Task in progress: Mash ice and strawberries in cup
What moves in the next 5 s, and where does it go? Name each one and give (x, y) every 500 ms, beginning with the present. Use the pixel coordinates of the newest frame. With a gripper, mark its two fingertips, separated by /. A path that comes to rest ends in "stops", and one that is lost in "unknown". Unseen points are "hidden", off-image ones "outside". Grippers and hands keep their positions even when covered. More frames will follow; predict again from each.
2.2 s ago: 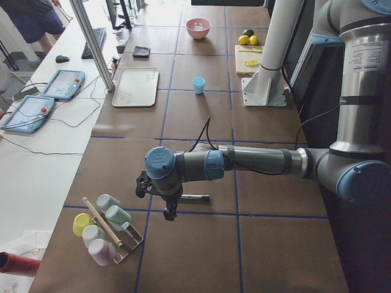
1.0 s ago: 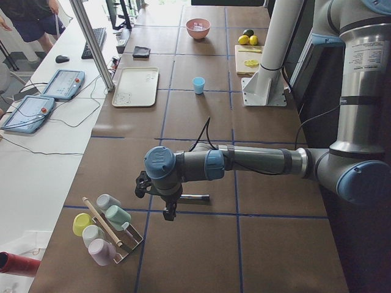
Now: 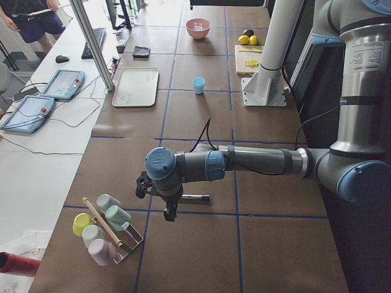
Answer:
robot's right gripper: (194, 12)/(194, 7) (195, 21)/(195, 16) (195, 24)/(195, 21) (196, 27)/(196, 24) (196, 28)/(196, 25) (197, 29)/(197, 26) (197, 30)/(197, 26) (198, 29)/(197, 28) (194, 22)/(194, 20) (186, 16)/(186, 15) (182, 35)/(182, 34)

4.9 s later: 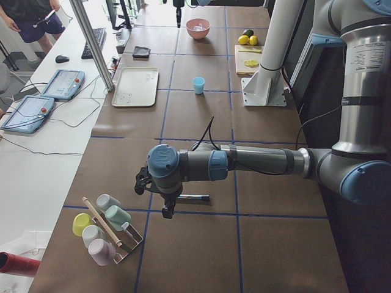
robot's right gripper: (181, 29)/(181, 28) (188, 53)/(188, 51) (194, 71)/(195, 69) (198, 77)/(198, 74) (198, 78)/(199, 76) (198, 79)/(199, 76) (198, 79)/(200, 72) (197, 78)/(199, 70) (192, 68)/(194, 61) (190, 42)/(192, 37) (194, 22)/(194, 16)

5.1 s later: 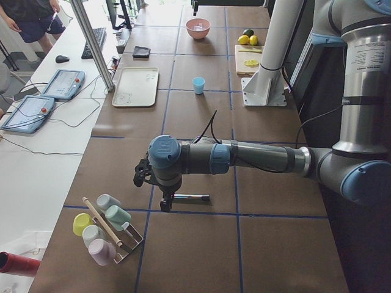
robot's left gripper: (170, 207)/(176, 184) (171, 204)/(177, 182) (178, 199)/(183, 177) stops
robot's right gripper: (197, 19)/(196, 13) (203, 18)/(202, 11) (204, 23)/(203, 17) (203, 25)/(203, 20) (204, 28)/(202, 23) (204, 30)/(203, 26) (204, 30)/(203, 27) (204, 30)/(203, 27) (203, 29)/(203, 27) (203, 19)/(202, 18) (193, 21)/(192, 20)

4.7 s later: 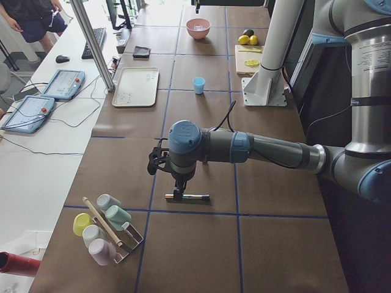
robot's left gripper: (180, 197)/(185, 174) (180, 196)/(185, 174) (180, 195)/(185, 173) (179, 194)/(184, 172) (178, 193)/(183, 171) (178, 193)/(183, 171) (178, 193)/(184, 171) (178, 192)/(183, 170) (177, 191)/(183, 168) (178, 189)/(183, 167) (178, 187)/(183, 165)
robot's right gripper: (199, 17)/(198, 16) (191, 31)/(191, 29) (195, 56)/(195, 54) (197, 73)/(197, 71) (199, 79)/(200, 77) (200, 80)/(201, 78) (200, 81)/(201, 74) (197, 74)/(199, 67) (195, 48)/(197, 42) (196, 27)/(197, 21) (197, 21)/(198, 17)

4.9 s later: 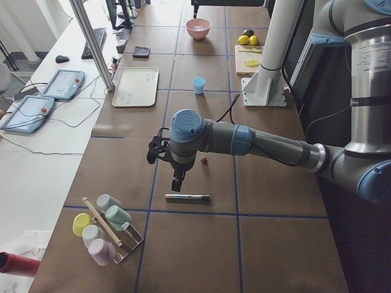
robot's right gripper: (197, 21)/(198, 17) (196, 23)/(198, 18) (198, 28)/(200, 23) (200, 32)/(201, 26) (200, 32)/(202, 27) (200, 32)/(201, 29) (200, 33)/(201, 30) (200, 33)/(201, 30) (200, 32)/(200, 30) (196, 23)/(197, 21) (190, 33)/(190, 32)

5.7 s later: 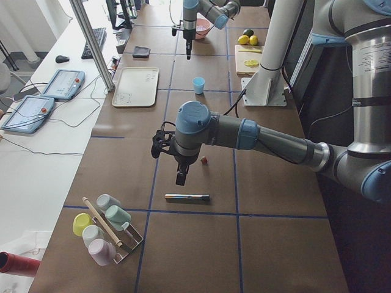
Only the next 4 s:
robot's left gripper: (181, 182)/(186, 160) (182, 183)/(186, 161) (182, 182)/(186, 160) (182, 182)/(186, 160) (181, 182)/(186, 160) (181, 181)/(185, 159) (181, 171)/(185, 151) (187, 160)/(189, 142) (192, 156)/(193, 140)
robot's right gripper: (191, 65)/(191, 63) (195, 80)/(196, 78) (198, 82)/(199, 80) (199, 83)/(199, 81) (199, 84)/(200, 78) (196, 79)/(197, 70) (186, 59)/(188, 52) (177, 32)/(177, 25) (176, 12)/(174, 6)

